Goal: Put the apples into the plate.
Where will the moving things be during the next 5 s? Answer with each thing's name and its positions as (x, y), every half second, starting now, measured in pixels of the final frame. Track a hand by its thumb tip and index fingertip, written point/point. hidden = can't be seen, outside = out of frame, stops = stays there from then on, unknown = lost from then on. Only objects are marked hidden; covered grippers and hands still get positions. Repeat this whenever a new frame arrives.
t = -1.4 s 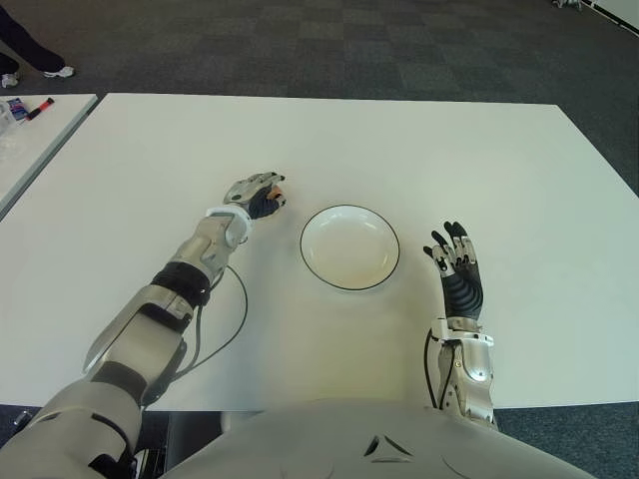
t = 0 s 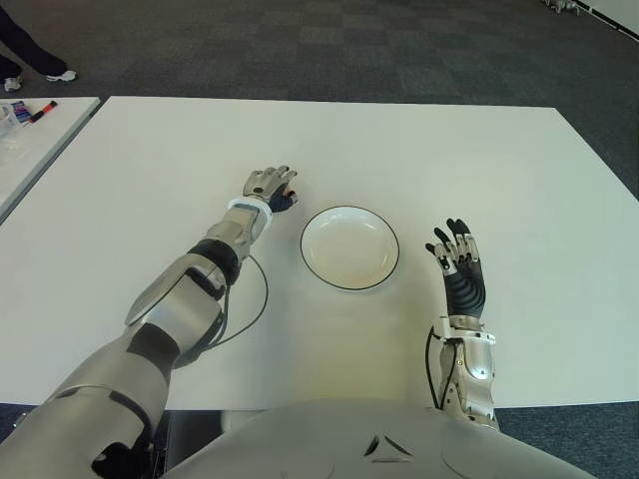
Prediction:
left robot hand: (294, 193)/(297, 173) (293, 192)/(297, 173) (293, 192)/(297, 173) (292, 190)/(297, 173) (292, 190)/(298, 171) (293, 191)/(299, 171) (295, 190)/(302, 181) (296, 186)/(304, 188) stops
right robot hand: (426, 244)/(435, 229) (428, 245)/(437, 229) (429, 246)/(438, 230) (430, 245)/(439, 230) (432, 244)/(441, 228) (434, 242)/(443, 227) stops

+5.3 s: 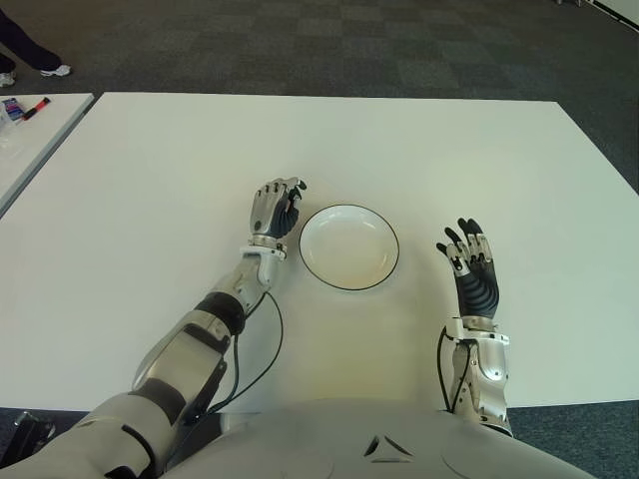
left robot hand: (297, 187)/(306, 188) (297, 186)/(306, 187) (298, 185)/(307, 185) (299, 185)/(308, 185) (300, 178)/(309, 176) (301, 174)/(310, 172) (300, 174)/(309, 172) (299, 174)/(308, 172) (293, 176)/(302, 174) (287, 185)/(289, 170) (289, 195)/(281, 164)

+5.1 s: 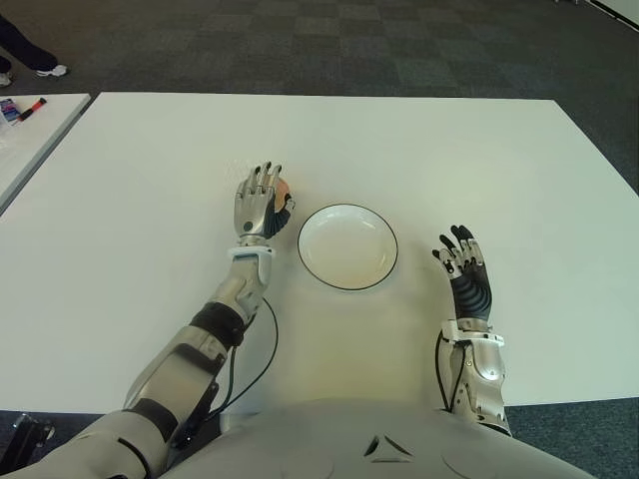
red-yellow apple: (274, 194) (281, 199) (285, 196) stops
left robot hand: (289, 195)/(280, 166) (288, 195)/(280, 166) (290, 196)/(282, 167) (290, 198)/(282, 170) (292, 200)/(284, 172) (292, 200)/(284, 172) (292, 200)/(285, 172) stops

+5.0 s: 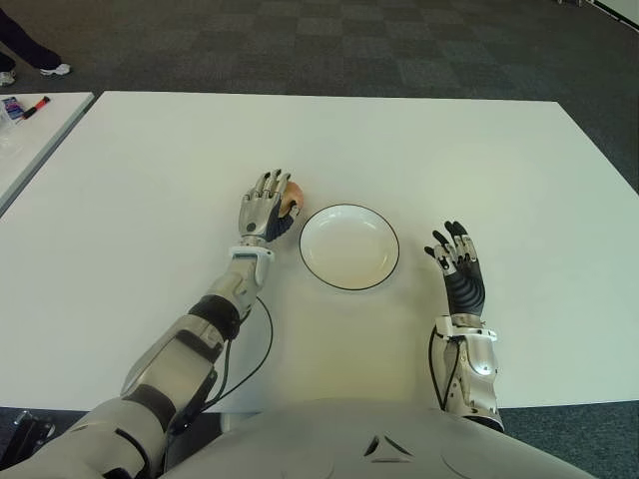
left robot hand: (295, 201)/(290, 174) (294, 201)/(289, 174) (295, 202)/(290, 175) (296, 202)/(290, 175) (296, 201)/(290, 173) (296, 199)/(290, 172) (294, 189)/(288, 161) (293, 184)/(288, 155) (293, 181)/(288, 152) (295, 183)/(291, 155) (299, 186)/(295, 161)

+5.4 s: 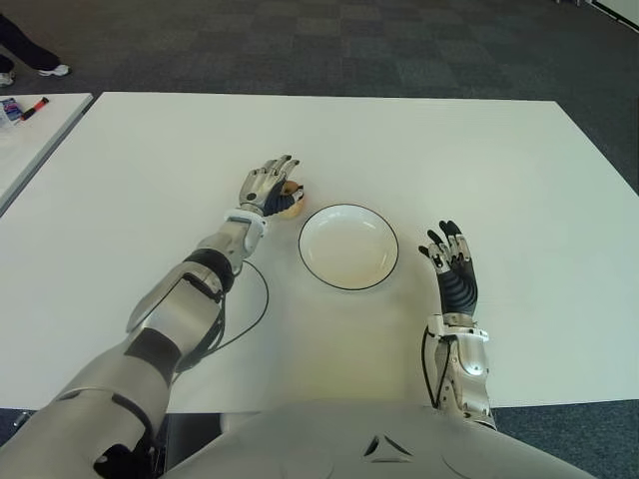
left robot hand: (303, 186)/(299, 161) (307, 189)/(304, 165) (312, 193)/(308, 169) (313, 195)/(310, 171) (313, 195)/(310, 171) (312, 195)/(309, 170) (310, 195)/(307, 170) (306, 196)/(304, 172) (306, 199)/(304, 175) stops

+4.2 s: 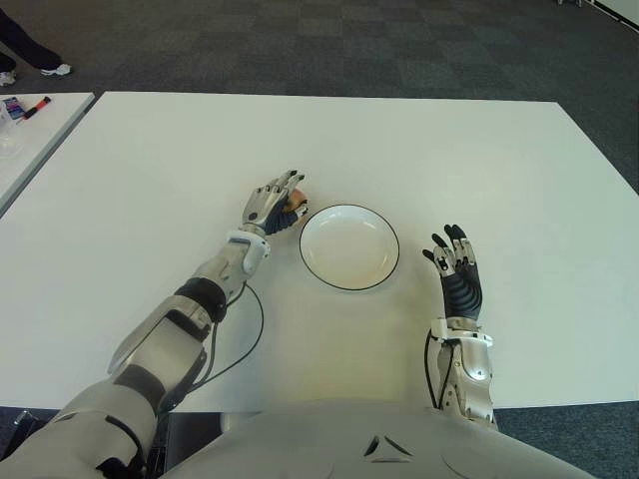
red-yellow apple: (291, 206) (291, 207) (292, 208) (292, 209) (292, 210) (290, 210) (288, 211) (285, 212) (281, 223) (285, 222) (289, 219)
left robot hand: (306, 201)/(304, 177) (306, 202)/(304, 177) (307, 203)/(304, 178) (307, 204)/(305, 179) (307, 205)/(307, 180) (306, 203)/(306, 180) (305, 203)/(306, 182) (302, 201)/(304, 186) (294, 193)/(301, 186) (291, 187)/(300, 184) (292, 186)/(300, 184)

